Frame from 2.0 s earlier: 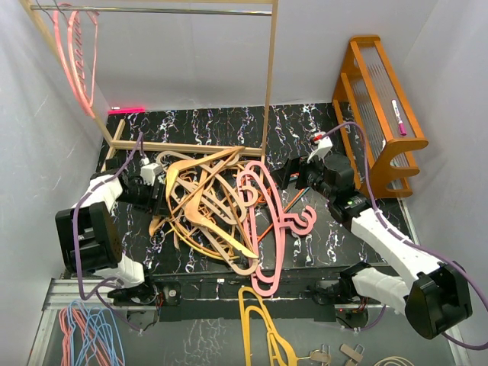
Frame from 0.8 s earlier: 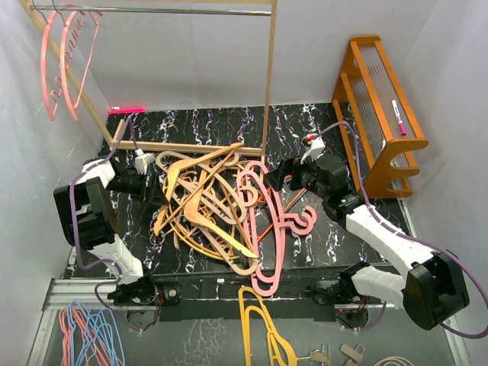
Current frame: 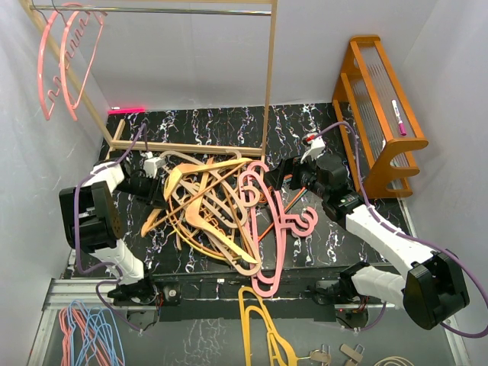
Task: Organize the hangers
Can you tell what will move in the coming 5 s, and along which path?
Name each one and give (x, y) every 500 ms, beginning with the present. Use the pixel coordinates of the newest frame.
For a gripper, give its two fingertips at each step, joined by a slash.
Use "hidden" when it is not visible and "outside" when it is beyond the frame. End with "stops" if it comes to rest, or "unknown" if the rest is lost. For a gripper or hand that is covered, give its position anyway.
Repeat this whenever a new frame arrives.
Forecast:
wooden hanger: (188, 182) (168, 163) (125, 114) (89, 60) (92, 49) (89, 44) (89, 46) (88, 52) (88, 57) (92, 52) (93, 51)
robot's left gripper: (164, 206)/(167, 207) (148, 187)/(151, 189) (91, 140)/(97, 142) (49, 101)/(57, 103) (61, 79)/(68, 82) (60, 72)/(67, 75) (58, 71)/(64, 74) (10, 52)/(57, 62) (122, 154)/(152, 167) (153, 204)/(173, 212) (123, 186)/(151, 185)
robot's right gripper: (265, 173)/(286, 168) (263, 173)/(285, 167) (259, 169)/(280, 162) (257, 166)/(277, 157) (256, 164)/(276, 155) (256, 164)/(275, 156) (256, 165)/(275, 156) (256, 166)/(276, 158) (259, 177)/(279, 167) (231, 206)/(237, 176) (207, 203)/(200, 179)

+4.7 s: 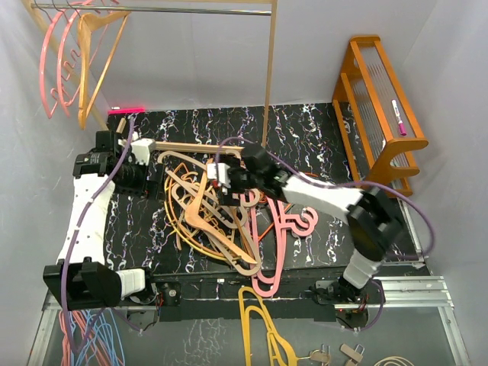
wooden hanger: (214, 217) (214, 217) (209, 223) (190, 224) (186, 203) (187, 179) (186, 177) (188, 176) (188, 176) (161, 163) (133, 162)
beige plastic hanger: (207, 185) (207, 185) (204, 186) (204, 186) (213, 179) (223, 172) (223, 172) (223, 172) (223, 172) (222, 165) (222, 161)
thick pink plastic hanger: (268, 230) (268, 230) (267, 229) (268, 229) (276, 237) (286, 247) stops
thick pink plastic hanger: (272, 220) (272, 220) (272, 220) (273, 220) (278, 222) (284, 225) stops
robot's left gripper: (140, 194)/(165, 198) (125, 186)/(152, 185) (126, 187)/(153, 186) (122, 176)/(150, 176) (122, 181)/(148, 182) (144, 202)/(164, 204) (144, 202)/(159, 204) (148, 205)/(150, 205) (148, 206)/(150, 207) (127, 182)/(130, 183) (104, 168)/(108, 169)
robot's right gripper: (217, 200)/(217, 172) (204, 204)/(196, 181) (200, 210)/(193, 193) (193, 202)/(192, 198) (203, 195)/(203, 190) (209, 166)/(211, 161) (209, 162)/(212, 157) (213, 163)/(215, 158) (212, 162)/(214, 157) (205, 165)/(218, 141) (229, 156)/(250, 129)

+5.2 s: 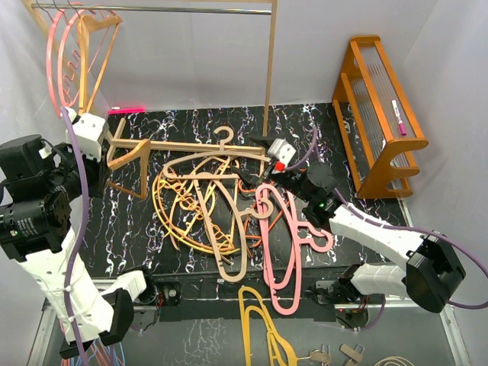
wooden hanger: (127, 168) (137, 175) (142, 177) (147, 177) (149, 176) (147, 169) (144, 155) (119, 143) (117, 140) (122, 141) (124, 142)
robot's left gripper: (106, 167)/(110, 168) (119, 179)/(122, 182) (123, 180)/(126, 183) (125, 181)/(128, 184) (128, 184)/(131, 188) (132, 183)/(134, 187) (125, 168)/(129, 171) (100, 156)/(106, 157) (94, 152)/(99, 153) (96, 153)/(102, 155) (98, 150)/(103, 152)
robot's right gripper: (230, 165)/(249, 137) (210, 190)/(204, 164) (192, 179)/(187, 161) (178, 160)/(176, 145) (181, 155)/(180, 153) (187, 154)/(186, 150) (206, 162)/(204, 128) (241, 158)/(256, 124) (222, 153)/(235, 130) (166, 137)/(174, 115) (131, 156)/(141, 133)

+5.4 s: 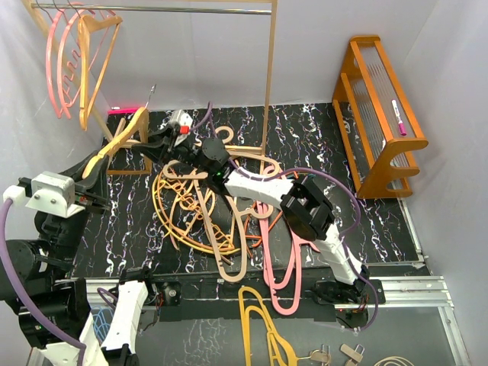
wooden hanger: (127, 143) (152, 140) (167, 138) (173, 149) (181, 151) (184, 149) (170, 148) (136, 138) (138, 141) (166, 182) (173, 184)
robot's left gripper: (99, 150)/(105, 151) (99, 147)/(141, 163) (122, 144)/(152, 156) (117, 148)/(148, 162) (119, 172)/(147, 187) (136, 174)/(142, 177) (139, 179)/(144, 182) (109, 169)/(112, 170) (118, 169)/(122, 170) (133, 197)/(135, 200) (136, 195)/(138, 198)
robot's right gripper: (133, 144)/(136, 139) (168, 142)/(171, 137) (187, 134)/(190, 129) (197, 148)/(199, 142) (210, 140)/(213, 134) (210, 141)/(212, 135) (207, 146)/(213, 130) (220, 139)/(240, 112) (225, 158)/(241, 128) (229, 181)/(222, 161) (224, 172)/(213, 158)

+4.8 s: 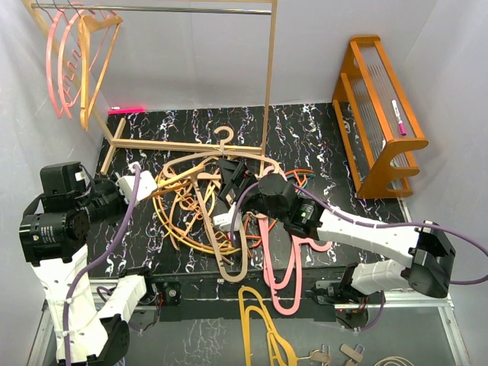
wooden hanger: (172, 183) (175, 184) (177, 178) (168, 159) (146, 131) (121, 87) (119, 63) (115, 55) (109, 56) (103, 55) (103, 55)
robot's left gripper: (136, 195)/(138, 197) (136, 197)/(137, 200) (136, 194)/(138, 197) (133, 180)/(136, 183) (118, 168)/(121, 170) (104, 134)/(108, 134) (104, 107)/(107, 107) (104, 97)/(107, 97) (100, 94)/(103, 93) (65, 91)/(103, 80) (92, 123)/(135, 142)
robot's right gripper: (229, 177)/(218, 162) (218, 166)/(211, 157) (217, 167)/(217, 165) (215, 164)/(220, 128) (243, 129)/(265, 99) (246, 157)/(266, 133) (248, 157)/(268, 135) (246, 158)/(266, 136) (244, 158)/(263, 138) (245, 156)/(266, 138) (254, 166)/(279, 158)

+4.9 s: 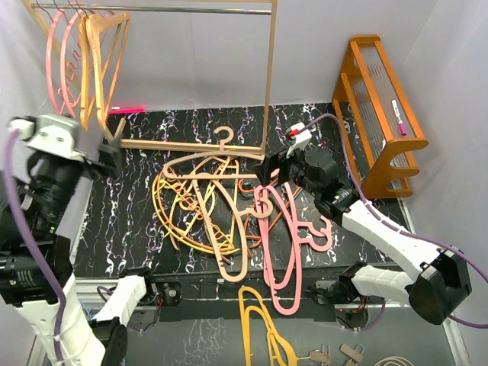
beige plastic hanger: (222, 161) (222, 161) (222, 161) (217, 163) (212, 165) (203, 174) (203, 174) (203, 174) (203, 174) (202, 173) (201, 170)
robot's left gripper: (72, 113)/(121, 129) (151, 166)/(173, 177) (147, 168)/(171, 175) (149, 172)/(172, 178) (150, 175)/(173, 181) (147, 185)/(171, 189) (143, 191)/(168, 197) stops
robot's right gripper: (252, 166)/(276, 156) (263, 169)/(284, 164) (270, 165)/(286, 165) (259, 158)/(270, 158) (252, 174)/(258, 174) (214, 201)/(221, 200) (213, 183)/(228, 158) (224, 164)/(224, 140) (222, 174)/(221, 152) (220, 164)/(221, 152) (221, 158)/(222, 154)

